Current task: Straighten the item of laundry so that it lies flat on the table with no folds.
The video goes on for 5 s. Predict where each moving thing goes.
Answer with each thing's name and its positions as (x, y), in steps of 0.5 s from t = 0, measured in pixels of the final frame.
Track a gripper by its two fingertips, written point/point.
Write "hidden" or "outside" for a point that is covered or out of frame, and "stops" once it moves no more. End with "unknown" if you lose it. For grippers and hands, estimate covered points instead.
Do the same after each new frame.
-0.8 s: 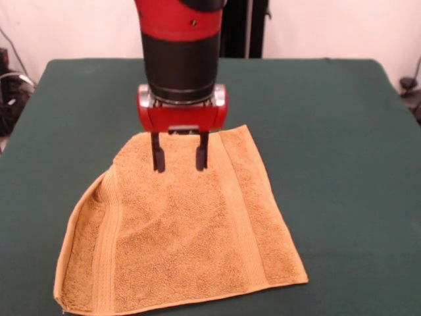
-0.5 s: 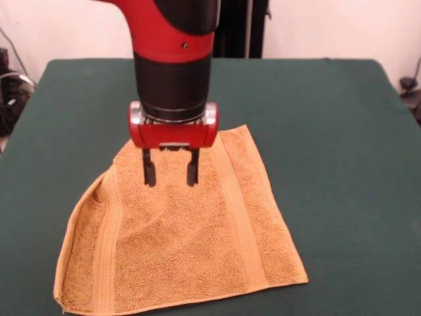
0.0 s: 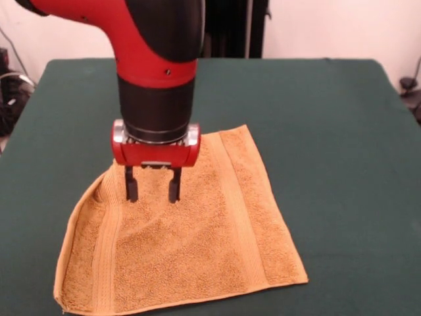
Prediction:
orange towel: (180, 225) (180, 225) (179, 232) (178, 238) (179, 243) stops
gripper: (170, 205)/(140, 205) (170, 236)/(141, 235) (174, 255)/(144, 254) (173, 268)/(142, 267) (175, 279)/(144, 278) (175, 280)/(144, 279) (193, 262)/(162, 261) (242, 220)/(208, 219) (257, 209)/(219, 208) (255, 205)/(218, 204) (255, 205)/(218, 204)

